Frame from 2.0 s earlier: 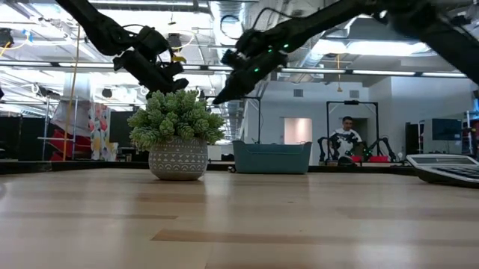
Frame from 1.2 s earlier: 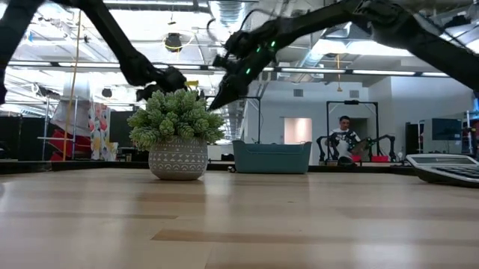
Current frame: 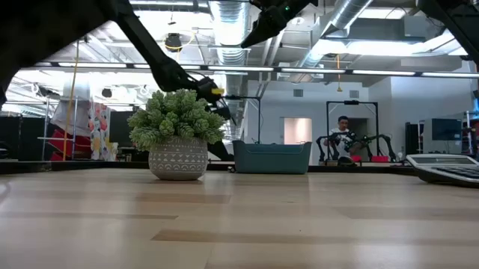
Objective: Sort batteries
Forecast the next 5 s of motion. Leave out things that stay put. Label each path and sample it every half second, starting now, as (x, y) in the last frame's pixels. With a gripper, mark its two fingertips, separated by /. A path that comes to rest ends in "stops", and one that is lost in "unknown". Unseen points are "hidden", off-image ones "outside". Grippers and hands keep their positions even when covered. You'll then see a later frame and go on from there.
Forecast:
robot's left gripper: (223, 155)/(225, 155) (229, 164)/(231, 164) (229, 167)/(231, 168) (229, 167)/(230, 168) (227, 168)/(229, 168) (222, 163)/(223, 162) (220, 142)/(219, 137) (252, 114)/(247, 106) (265, 109)/(268, 109) (250, 121)/(258, 123) (250, 112)/(260, 112)
robot's right gripper: (243, 44)/(241, 46) (245, 46)/(243, 48) (246, 47)/(244, 49) (246, 47)/(244, 49) (247, 48)/(245, 49) (247, 48)/(245, 49) (258, 37)/(256, 38) (273, 22)/(271, 24) outside outside outside

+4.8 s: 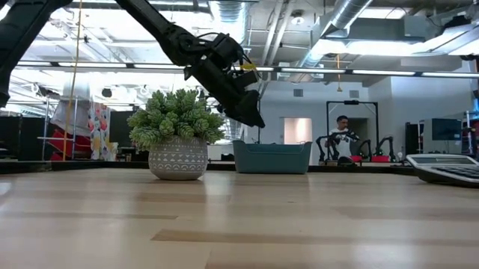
robot's left gripper: (250, 121)/(259, 122) (241, 85)/(250, 84) (202, 85)/(209, 84) (193, 77)/(203, 78) (180, 93)/(190, 95) (163, 95)/(174, 97) (189, 107)/(195, 104) (190, 110)/(185, 100) (194, 124)/(188, 117) (188, 142)/(181, 139) (198, 165)/(187, 165)
robot's right gripper: outside outside (275, 79)/(271, 82) (283, 83)/(283, 85) (306, 81)/(312, 83) (325, 87)/(334, 88) (309, 84)/(317, 87) (283, 65)/(289, 70) (264, 64)/(268, 71) (255, 68)/(258, 77) (260, 77)/(264, 85)

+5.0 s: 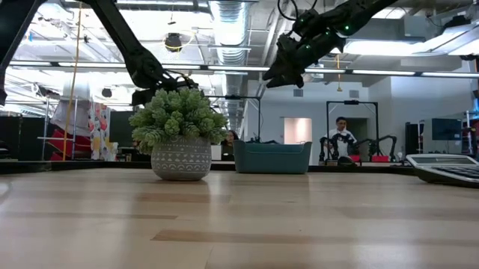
robot's left gripper: (198, 165)/(187, 165) (193, 177)/(187, 177) (193, 173)/(191, 172) (208, 150)/(207, 150) (237, 109)/(236, 109) (267, 65)/(265, 65) outside outside outside outside outside
robot's right gripper: (260, 77)/(264, 85) (263, 79)/(267, 86) (263, 79)/(267, 86) (264, 78)/(268, 85) (259, 59)/(262, 64) outside outside outside outside outside outside

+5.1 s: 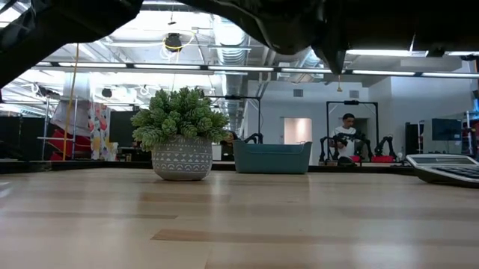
robot's left gripper: outside outside outside (337, 29)/(337, 29) (187, 33)/(187, 33) (143, 60)/(143, 60) (131, 73)/(131, 73) (120, 72)/(120, 72) (117, 96)/(117, 96) (117, 100)/(117, 100) (117, 100)/(117, 100)
robot's right gripper: outside outside outside outside outside (377, 45)/(377, 45) (380, 66)/(380, 66) (387, 65)/(386, 66) stops

